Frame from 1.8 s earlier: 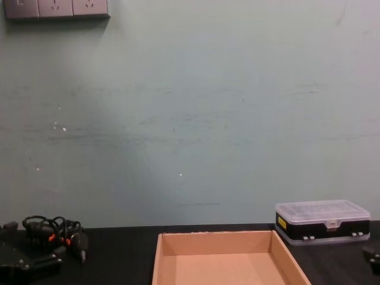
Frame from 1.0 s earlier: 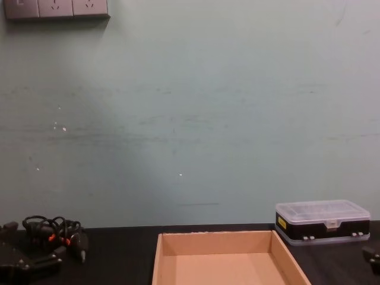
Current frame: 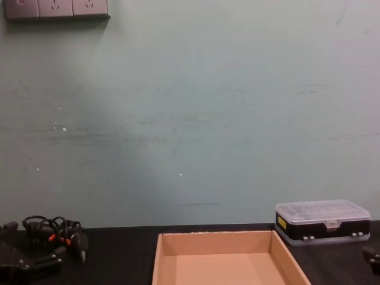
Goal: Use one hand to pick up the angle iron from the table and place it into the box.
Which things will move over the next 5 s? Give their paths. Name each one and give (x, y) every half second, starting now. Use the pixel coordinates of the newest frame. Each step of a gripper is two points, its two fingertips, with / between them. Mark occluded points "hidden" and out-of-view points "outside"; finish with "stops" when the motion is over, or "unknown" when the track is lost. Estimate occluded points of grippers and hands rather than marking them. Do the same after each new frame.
robot's right gripper: (368, 254)/outside (366, 252)/outside (376, 262)/outside outside/(374, 220) outside/(362, 274) outside outside outside outside outside outside

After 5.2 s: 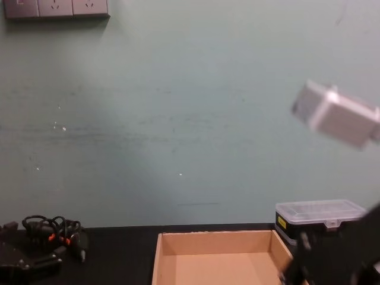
metal angle bracket: hidden (245, 238) (258, 245) (259, 269) (254, 283) stops
robot's right gripper: outside (245, 235)/(246, 232) (253, 243)/(255, 241) (253, 267)/(255, 265) (245, 271)/(257, 259) (244, 254)/(268, 229) (263, 259)/(276, 218) outside/(293, 270) outside outside outside

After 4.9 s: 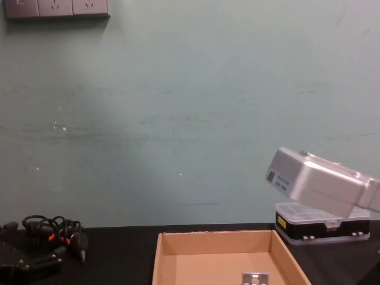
metal angle bracket: hidden hidden hidden hidden hidden hidden (204, 284) (221, 237) (219, 236) (210, 250) (203, 266)
robot's right gripper: outside outside outside outside outside outside outside (205, 233)/(217, 218) (202, 230)/(218, 222) (193, 247)/(210, 239) (186, 263)/(203, 254)

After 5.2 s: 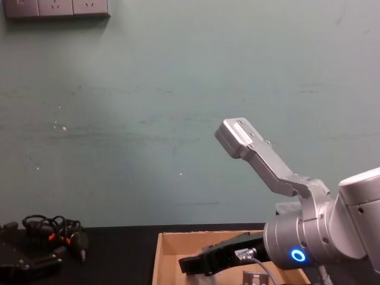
metal angle bracket: (201, 273) (193, 276) (184, 278) (181, 279) stops
robot's right gripper: (184, 265)/(203, 255) (176, 264)/(211, 245) (190, 255)/(227, 235) (205, 257)/(236, 229) outside/(233, 270) outside outside outside outside outside outside

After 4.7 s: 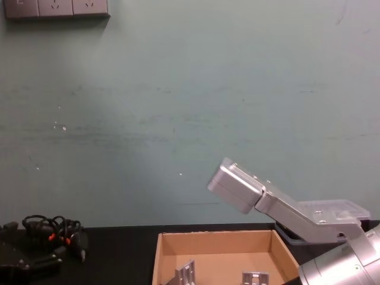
metal angle bracket: hidden hidden (205, 284) (212, 274) (224, 257) (236, 241) (236, 249) (233, 262) stops
robot's right gripper: outside outside outside (216, 254)/(229, 240) (239, 220)/(256, 214) (233, 231)/(250, 225) (228, 246)/(246, 240) (225, 252)/(244, 245) (216, 243)/(251, 229) (232, 213)/(272, 195) (267, 205)/(308, 175)

